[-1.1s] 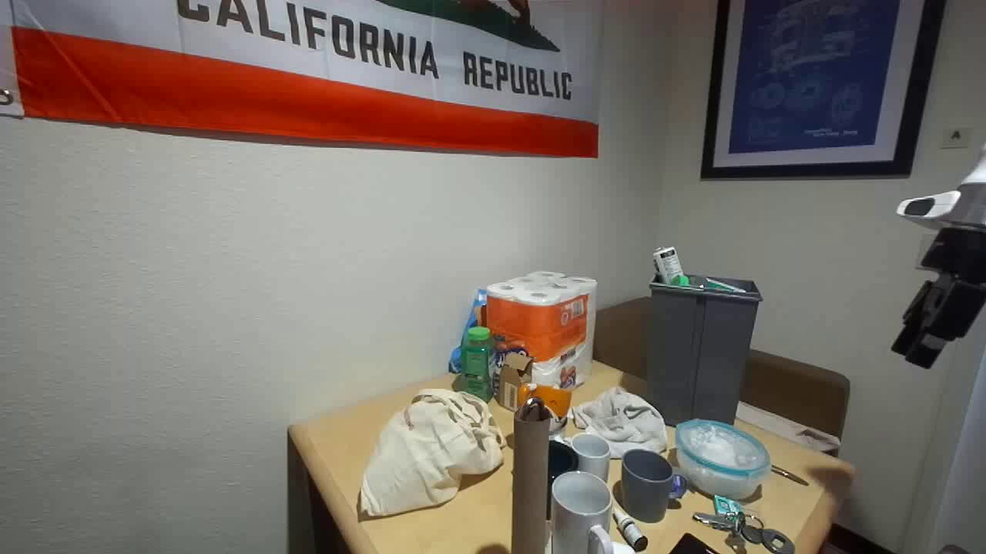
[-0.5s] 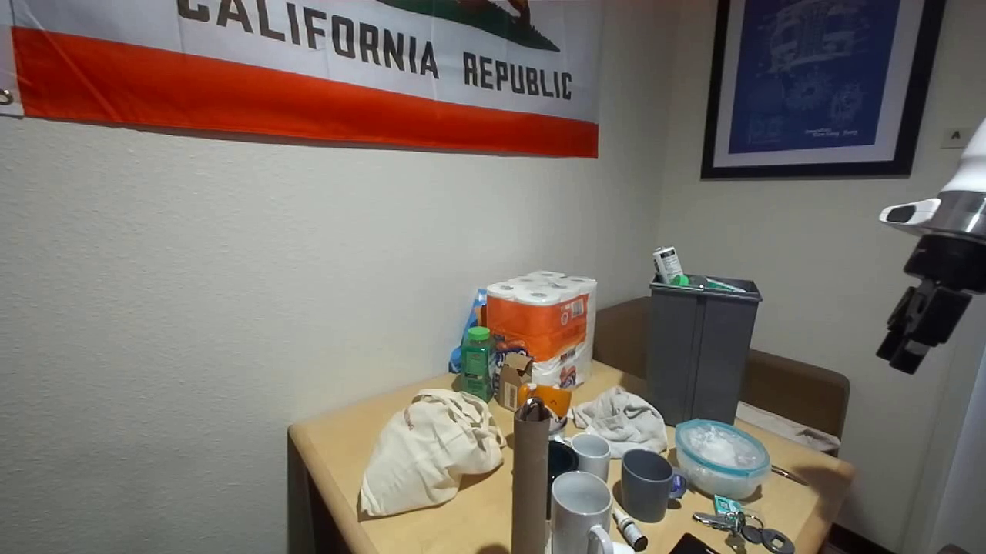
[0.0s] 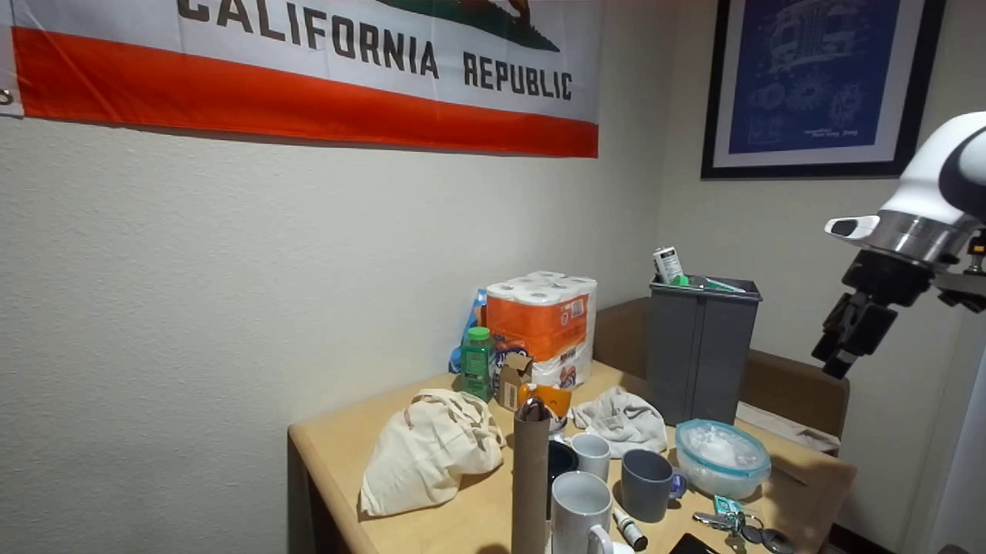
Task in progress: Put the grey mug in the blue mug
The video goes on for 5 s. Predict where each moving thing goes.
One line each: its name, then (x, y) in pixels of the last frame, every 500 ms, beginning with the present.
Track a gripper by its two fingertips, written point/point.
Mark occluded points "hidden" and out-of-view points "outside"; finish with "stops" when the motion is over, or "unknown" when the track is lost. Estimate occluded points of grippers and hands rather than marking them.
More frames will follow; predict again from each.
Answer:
grey mug: (647, 485) (647, 485) (647, 485) (647, 485) (647, 485) (647, 485) (647, 485) (655, 487) (661, 488) (630, 446) (597, 432)
gripper: (819, 359)/(830, 375) (768, 361)/(782, 383) (768, 362)/(783, 385) (752, 374)/(767, 399) (694, 424)/(709, 453) (662, 435)/(672, 462) (653, 456)/(660, 476) (650, 464)/(652, 468) (654, 461)/(655, 464) (626, 421)/(627, 423) (590, 404)/(591, 406)

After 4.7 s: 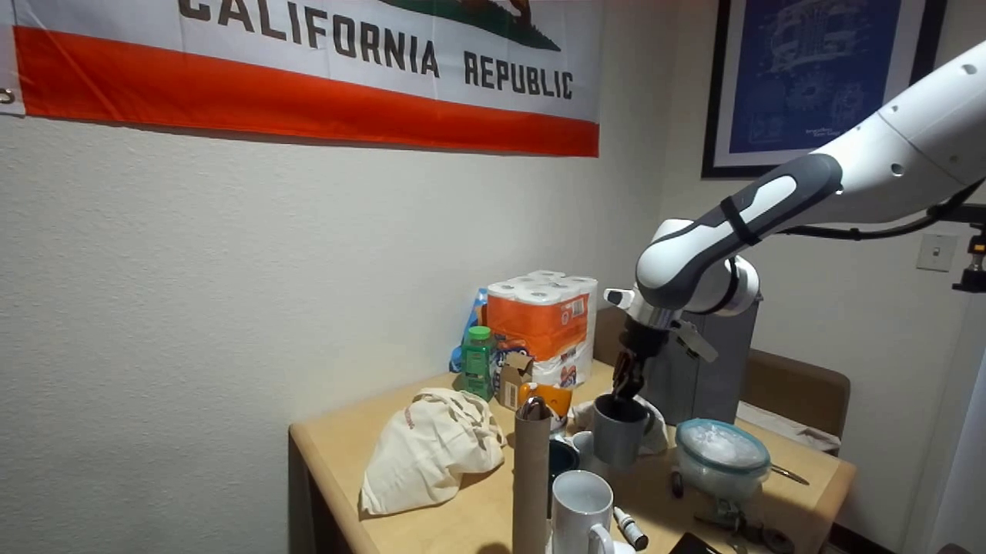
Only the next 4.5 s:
grey mug: (619, 432) (586, 432) (564, 434) (559, 438) (555, 443) (554, 446) (554, 452) stops
gripper: (613, 407)/(613, 410) (580, 407)/(580, 409) (555, 407)/(555, 409) (551, 408)/(551, 411) (550, 410)/(549, 413) (551, 411)/(550, 414) (557, 423)/(556, 425) (558, 416)/(556, 432) (557, 395)/(553, 420) (567, 380)/(566, 400)

